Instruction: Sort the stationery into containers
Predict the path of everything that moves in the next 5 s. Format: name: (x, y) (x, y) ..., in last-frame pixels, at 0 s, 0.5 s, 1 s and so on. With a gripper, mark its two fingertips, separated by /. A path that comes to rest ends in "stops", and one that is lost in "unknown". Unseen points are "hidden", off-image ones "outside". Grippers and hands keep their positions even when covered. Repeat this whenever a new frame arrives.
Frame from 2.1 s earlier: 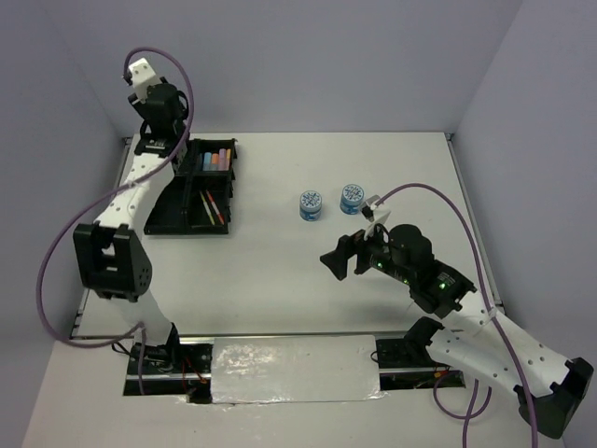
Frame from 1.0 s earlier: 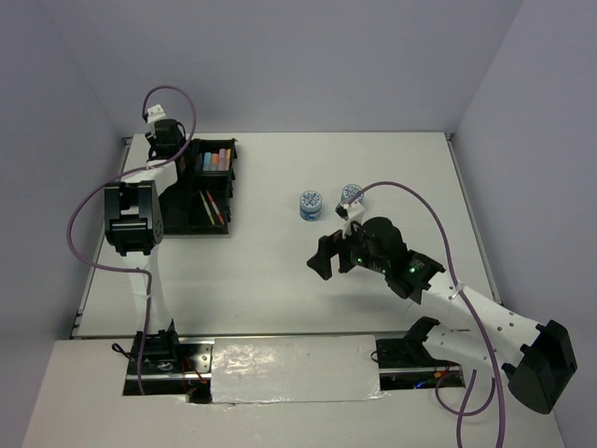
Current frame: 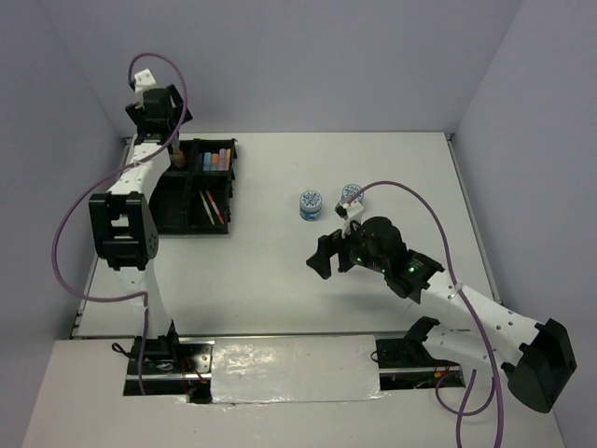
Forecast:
blue jar with patterned lid: (311, 205) (311, 205) hidden (310, 205) (278, 195) (185, 163) (167, 190) (169, 191) stops
robot's left gripper: (150, 121)/(177, 108) (281, 129)/(314, 134) (298, 205)/(323, 218) (296, 196)/(320, 207) (298, 198)/(317, 206) (165, 164)/(189, 153) (149, 202)/(169, 188) (153, 193)/(172, 179) (154, 189)/(171, 175) (157, 198)/(174, 184) (153, 191)/(174, 173)
robot's right gripper: (307, 261)/(330, 245) (353, 235)/(383, 224) (368, 254)/(398, 242) (367, 257)/(396, 244) (364, 259)/(393, 245) (353, 258)/(380, 244) (343, 260)/(369, 244) (340, 260)/(366, 244) (337, 261)/(363, 244) stops

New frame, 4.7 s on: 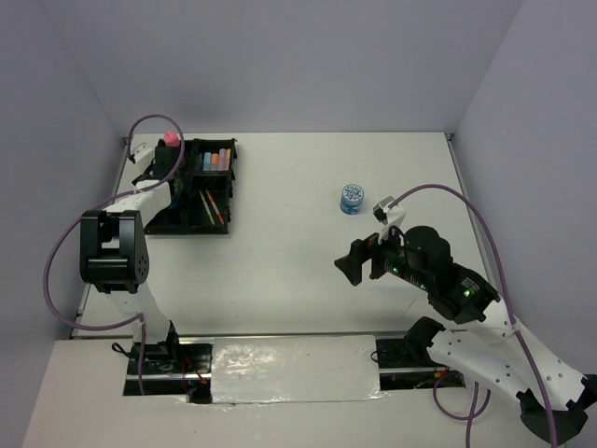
blue jar with patterned lid: (352, 199) (352, 199) (352, 199) (352, 199) (351, 199) (325, 190) (257, 189) (159, 220) (165, 215) (168, 210) (169, 210)
robot's left gripper: (156, 200)/(173, 186) (152, 186)/(174, 167) (273, 134)/(304, 132) (335, 182)/(358, 194) (344, 184)/(366, 197) (339, 193)/(357, 202) (196, 154)/(221, 144) (142, 221)/(161, 204) (152, 219)/(170, 203) (154, 208)/(171, 192) (155, 208)/(172, 192)
robot's right gripper: (335, 261)/(361, 244) (335, 262)/(360, 245) (366, 237)/(398, 230) (387, 238)/(420, 236) (376, 246)/(409, 239) (376, 246)/(408, 239) (362, 247)/(393, 238) (337, 239)/(367, 228) (333, 238)/(362, 227) (327, 241)/(355, 229) (325, 241)/(353, 229)

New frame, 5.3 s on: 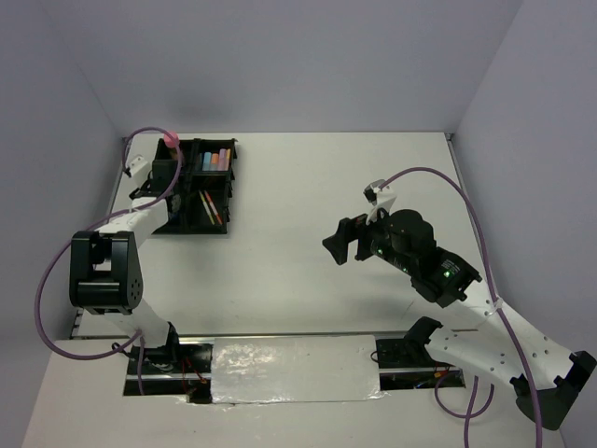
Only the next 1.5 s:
robot's left gripper: (156, 210)/(173, 194) (146, 205)/(168, 183) (141, 193)/(169, 172) (123, 243)/(157, 226)
robot's right gripper: (324, 241)/(352, 228) (323, 242)/(351, 228) (350, 215)/(384, 207) (411, 224)/(448, 218)

